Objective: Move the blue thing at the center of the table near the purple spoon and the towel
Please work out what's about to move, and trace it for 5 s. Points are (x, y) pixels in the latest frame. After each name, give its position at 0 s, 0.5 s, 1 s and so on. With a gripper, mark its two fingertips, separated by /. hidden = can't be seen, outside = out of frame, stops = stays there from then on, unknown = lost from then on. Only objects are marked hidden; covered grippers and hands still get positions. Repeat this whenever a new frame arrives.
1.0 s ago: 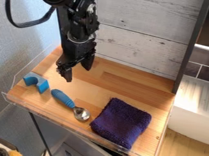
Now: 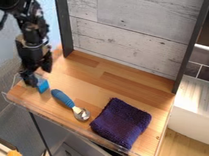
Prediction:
blue arch block: (37, 82) (37, 82) (37, 82) (35, 83) (41, 76) (59, 59) (85, 67) (100, 76) (101, 78) (100, 78) (100, 79)
black robot gripper: (34, 87)/(49, 72) (28, 88)/(42, 74) (33, 91)/(47, 77) (36, 90)/(44, 80) (42, 83)/(50, 74) (60, 66)/(67, 57) (86, 73)/(92, 64) (101, 82)/(107, 73) (100, 82)/(108, 72) (98, 81)/(108, 69) (96, 79)/(107, 66)

